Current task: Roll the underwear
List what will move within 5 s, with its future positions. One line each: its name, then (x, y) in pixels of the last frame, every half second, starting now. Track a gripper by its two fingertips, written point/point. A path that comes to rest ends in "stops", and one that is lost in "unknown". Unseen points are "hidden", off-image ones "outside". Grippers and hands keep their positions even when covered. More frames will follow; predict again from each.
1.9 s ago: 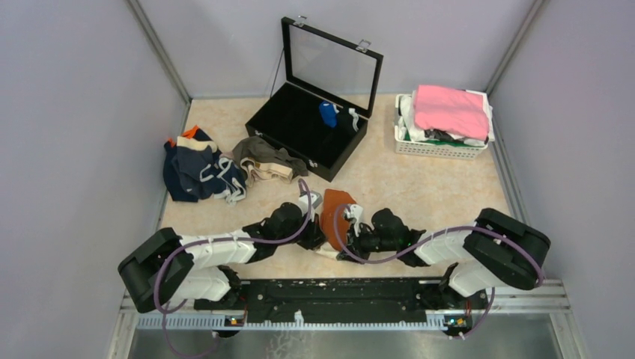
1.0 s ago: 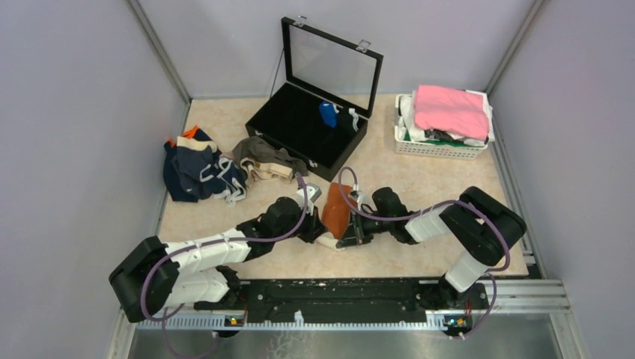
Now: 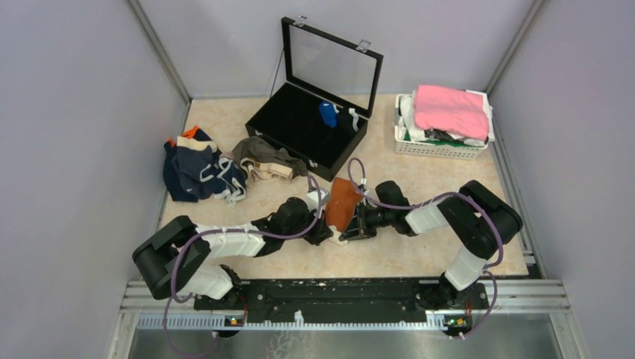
orange underwear with cream waistband: (342, 208) (343, 207) (344, 205) (346, 202) (348, 199) (349, 198) (349, 197) (349, 197) (345, 196) stops
robot's left gripper: (332, 233)/(332, 233) (334, 231)/(334, 231) (336, 226)/(336, 226) (338, 222)/(338, 222) (339, 220)/(339, 220) (339, 220)/(339, 220) (340, 219)/(340, 219) (340, 220)/(340, 220) (337, 219)/(337, 219) (332, 220)/(332, 220) (335, 214)/(335, 214)
robot's right gripper: (341, 238)/(341, 238) (340, 238)/(341, 238) (340, 233)/(343, 234) (352, 222)/(357, 223) (351, 220)/(358, 220) (348, 229)/(356, 229) (347, 225)/(352, 226) (349, 225)/(350, 225) (346, 221)/(347, 221) stops

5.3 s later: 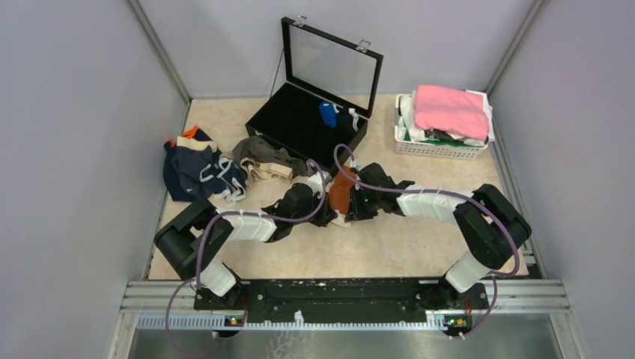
orange underwear with cream waistband: (344, 194) (345, 193) (345, 192) (346, 191) (346, 190) (346, 189) (346, 190) (344, 190) (341, 200) (337, 209) (335, 214)
robot's left gripper: (337, 214)/(337, 214) (336, 211)/(336, 211) (334, 210)/(334, 210) (335, 209)/(335, 209) (336, 207)/(336, 207) (336, 206)/(336, 206) (336, 206)/(336, 206) (334, 208)/(334, 208) (321, 211)/(321, 211) (313, 216)/(313, 216) (315, 221)/(315, 221)
robot's right gripper: (347, 219)/(348, 219) (347, 213)/(353, 212) (361, 196)/(378, 192) (344, 209)/(352, 193) (339, 231)/(340, 216) (346, 224)/(346, 210) (345, 217)/(345, 210) (345, 215)/(345, 214) (343, 231)/(343, 231) (338, 241)/(339, 240) (338, 238)/(338, 237)

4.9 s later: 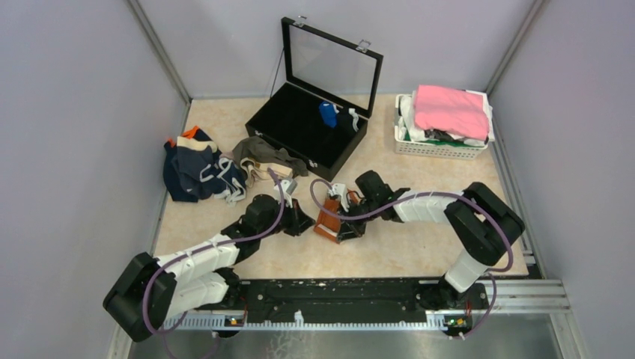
orange underwear with cream waistband: (334, 215) (336, 210) (338, 206) (338, 205) (340, 202) (343, 197) stops
robot's left gripper: (314, 221)/(314, 221) (320, 223)/(320, 223) (330, 220)/(330, 220) (332, 221)/(332, 221) (333, 217)/(333, 217) (336, 208)/(336, 208) (340, 202)/(340, 202) stops
robot's right gripper: (337, 238)/(337, 238) (341, 233)/(341, 233) (340, 227)/(340, 226) (340, 226)/(340, 226) (339, 225)/(342, 224) (343, 218)/(351, 215) (356, 206)/(365, 200) (342, 208)/(349, 196) (340, 214)/(344, 201) (341, 213)/(343, 206) (342, 209)/(343, 207)

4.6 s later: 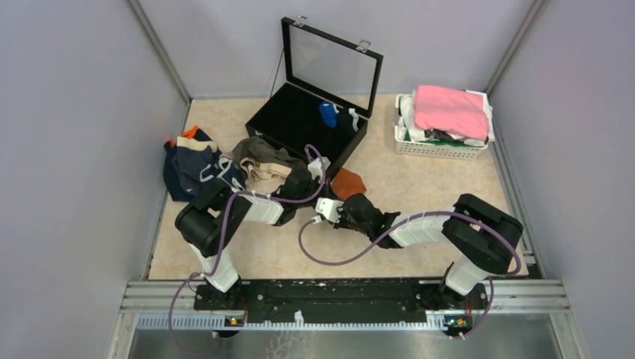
orange underwear with cream waistband: (345, 191) (342, 196) (338, 203) (321, 230) (317, 228) (318, 226) stops
robot's left gripper: (341, 202)/(341, 202) (337, 201)/(337, 201) (300, 188)/(301, 188) (292, 204)/(292, 204) (297, 210)/(297, 210) (307, 215)/(307, 215) (315, 222)/(315, 222) (322, 228)/(322, 228) stops
robot's right gripper: (341, 212)/(343, 206) (342, 209)/(343, 207) (339, 221)/(339, 218) (327, 248)/(327, 245) (323, 244)/(323, 242) (327, 239)/(328, 238) (328, 235)/(329, 235) stops

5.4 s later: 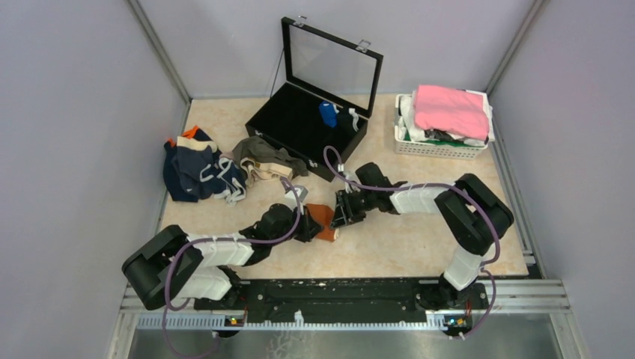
robot's left gripper: (322, 226)/(322, 226) (323, 224)/(323, 224) (325, 222)/(325, 222) (325, 222)/(325, 222) (325, 222)/(325, 222) (326, 221)/(326, 221) (309, 209)/(309, 209) (298, 212)/(298, 212) (302, 218)/(302, 218) (310, 223)/(310, 223) (314, 223)/(314, 223)
robot's right gripper: (330, 227)/(335, 226) (338, 210)/(345, 206) (333, 207)/(342, 197) (327, 237)/(330, 222) (329, 239)/(329, 224) (330, 229)/(330, 229) (328, 233)/(328, 232) (326, 236)/(326, 235) (322, 233)/(322, 232) stops

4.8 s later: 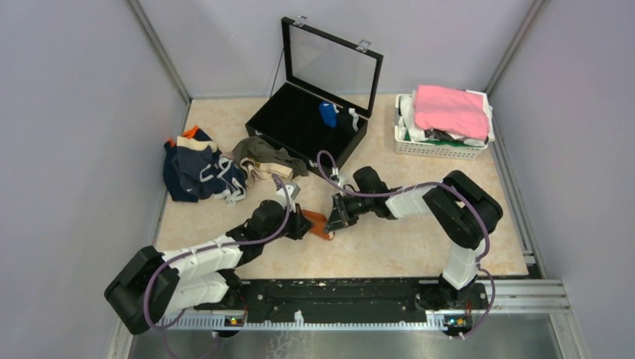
orange underwear with cream waistband: (316, 224) (319, 224) (320, 223) (320, 223) (321, 223) (322, 223) (323, 224) (324, 225) (324, 226) (333, 200) (345, 164)
robot's left gripper: (313, 224)/(313, 224) (317, 219)/(317, 219) (319, 217)/(319, 217) (319, 217)/(319, 217) (319, 215)/(319, 215) (320, 213)/(320, 213) (320, 213)/(320, 213) (320, 213)/(320, 213) (311, 205)/(311, 205) (287, 198)/(295, 197) (280, 209)/(292, 207)
robot's right gripper: (325, 230)/(325, 230) (325, 230)/(327, 229) (330, 222)/(337, 217) (345, 192)/(365, 180) (335, 216)/(348, 203) (321, 220)/(329, 208) (319, 223)/(323, 214) (321, 223)/(322, 220) (323, 224)/(323, 224) (338, 216)/(339, 216) (361, 177)/(361, 176)

